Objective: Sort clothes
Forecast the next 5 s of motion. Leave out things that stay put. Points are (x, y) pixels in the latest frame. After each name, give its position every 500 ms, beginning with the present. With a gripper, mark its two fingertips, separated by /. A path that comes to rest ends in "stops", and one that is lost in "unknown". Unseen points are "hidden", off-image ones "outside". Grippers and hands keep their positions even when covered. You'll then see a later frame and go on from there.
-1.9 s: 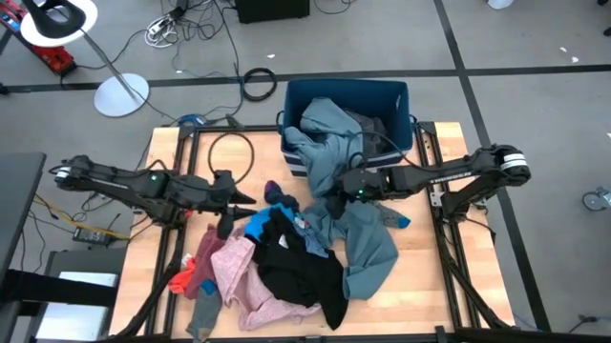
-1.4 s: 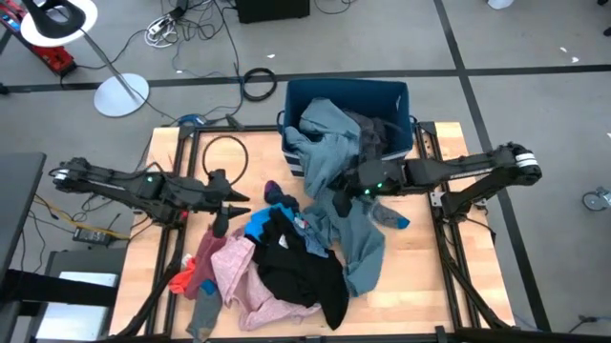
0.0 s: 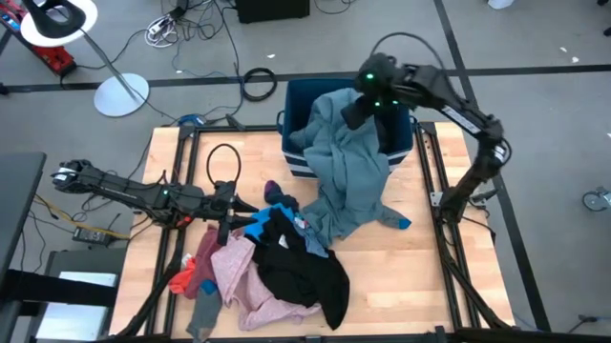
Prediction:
teal shirt: (344, 167) (344, 169) (343, 165) (343, 165) (343, 164) (343, 164) (342, 161) (342, 159) (340, 143) (344, 138) (351, 120)
robot's right gripper: (354, 110)/(354, 110) (346, 122)/(350, 119) (365, 116)/(377, 109) (381, 170)/(393, 162) (346, 213)/(357, 206) (326, 220)/(342, 212) (317, 224)/(329, 218) (333, 221)/(333, 221) (349, 176)/(349, 176) (363, 96)/(364, 95) (379, 42)/(380, 42)

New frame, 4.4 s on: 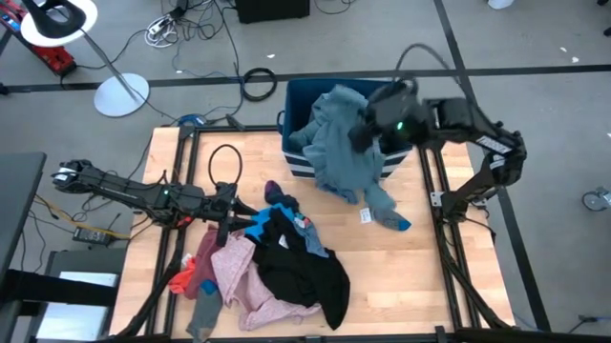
teal shirt: (343, 142) (350, 124) (358, 111) (359, 116) (350, 128) (345, 134) stops
robot's right gripper: (359, 111)/(360, 110) (381, 49)/(382, 49) (390, 15)/(390, 15) (383, 13)/(384, 13) (370, 118)/(370, 118) (358, 144)/(358, 144) (351, 138)/(357, 135) (364, 125)/(374, 118) (405, 147)/(412, 142) (386, 203)/(393, 196) (385, 214)/(393, 209)

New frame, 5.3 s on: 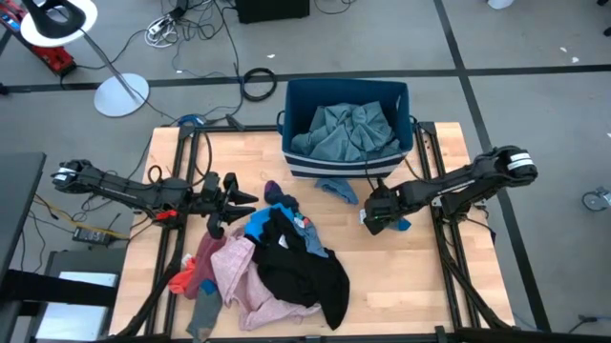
grey sock with blue toe: (388, 215) (381, 220) (368, 170) (358, 115) (349, 118) (342, 137) stops
black garment: (301, 270) (301, 270) (301, 270) (301, 270) (301, 270) (301, 270) (301, 270) (301, 269) (301, 266) (302, 253) (300, 231)
robot's left gripper: (258, 200)/(256, 209) (259, 200)/(257, 209) (259, 200)/(259, 210) (259, 193)/(260, 205) (269, 207)/(270, 218) (269, 213)/(270, 223) (265, 222)/(264, 233) (269, 216)/(268, 226) (278, 213)/(278, 213) (282, 187)/(282, 187) (284, 147)/(284, 147)
robot's right gripper: (380, 219)/(387, 214) (376, 222)/(376, 222) (366, 185)/(366, 185) (365, 108)/(366, 107) (354, 111)/(362, 105) (371, 136)/(381, 128) (385, 176)/(393, 167) (383, 208)/(392, 200) (373, 240)/(380, 233) (368, 255)/(373, 249) (368, 252)/(372, 246)

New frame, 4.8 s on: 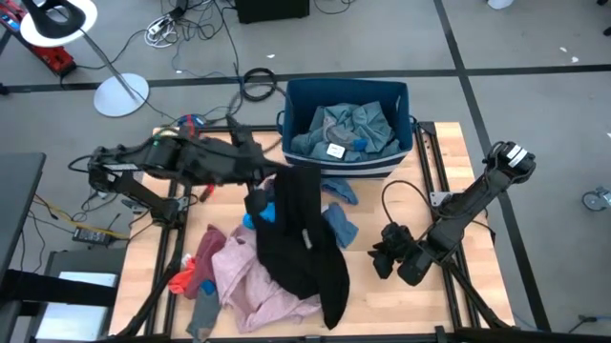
black garment: (303, 244) (297, 212) (299, 190) (302, 168) stops
robot's left gripper: (284, 166)/(284, 166) (277, 112)/(277, 112) (262, 37)/(262, 37) (332, 71)/(332, 71) (333, 104)/(334, 106) (315, 101)/(321, 111) (286, 121)/(292, 133) (271, 163)/(278, 173) (270, 188)/(276, 196) (288, 202)/(291, 210) (298, 191)/(298, 191)
robot's right gripper: (368, 253)/(373, 247) (367, 251)/(372, 246) (366, 252)/(371, 246) (362, 250)/(366, 245) (359, 246)/(364, 242) (356, 238)/(361, 235) (356, 239)/(361, 235) (355, 242)/(360, 237) (354, 247)/(358, 243) (352, 244)/(356, 240) (351, 242)/(355, 239)

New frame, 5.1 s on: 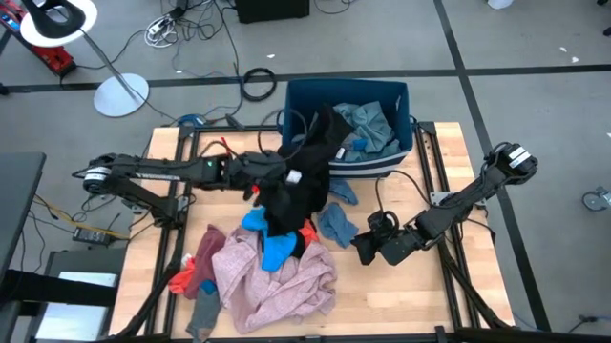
black garment: (304, 168) (305, 153) (319, 109) (331, 112) (332, 125) stops
robot's left gripper: (300, 183)/(300, 183) (300, 106)/(300, 106) (329, 40)/(329, 40) (349, 74)/(349, 74) (337, 125)/(337, 125) (337, 136)/(340, 141) (331, 135)/(335, 142) (311, 137)/(316, 146) (288, 161)/(293, 173) (292, 215)/(296, 227) (270, 225)/(274, 235)
robot's right gripper: (351, 242)/(355, 239) (351, 242)/(354, 238) (349, 242)/(353, 238) (349, 240)/(352, 237) (348, 239)/(352, 235) (348, 238)/(352, 235) (348, 238)/(352, 234) (349, 240)/(353, 235) (344, 245)/(348, 239) (340, 245)/(342, 239) (340, 246)/(342, 240)

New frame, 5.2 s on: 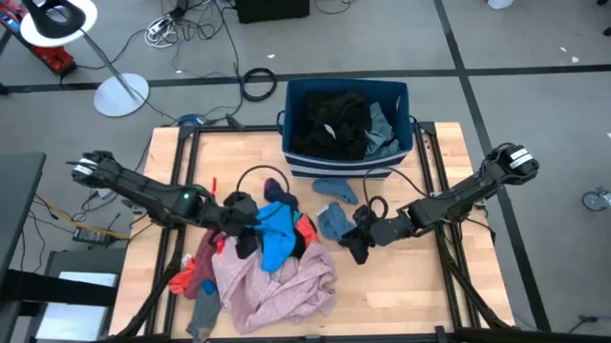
bright blue garment: (273, 233) (273, 233) (275, 233) (278, 234) (292, 193) (306, 151) (342, 110) (348, 108) (345, 116) (342, 124) (341, 123)
robot's left gripper: (262, 223)/(265, 233) (255, 219)/(257, 228) (260, 218)/(259, 228) (272, 221)/(272, 221) (283, 184)/(283, 184) (296, 128)/(296, 128) (334, 72)/(334, 72) (323, 123)/(323, 123) (328, 132)/(329, 133) (329, 131)/(333, 136) (332, 124)/(337, 128)

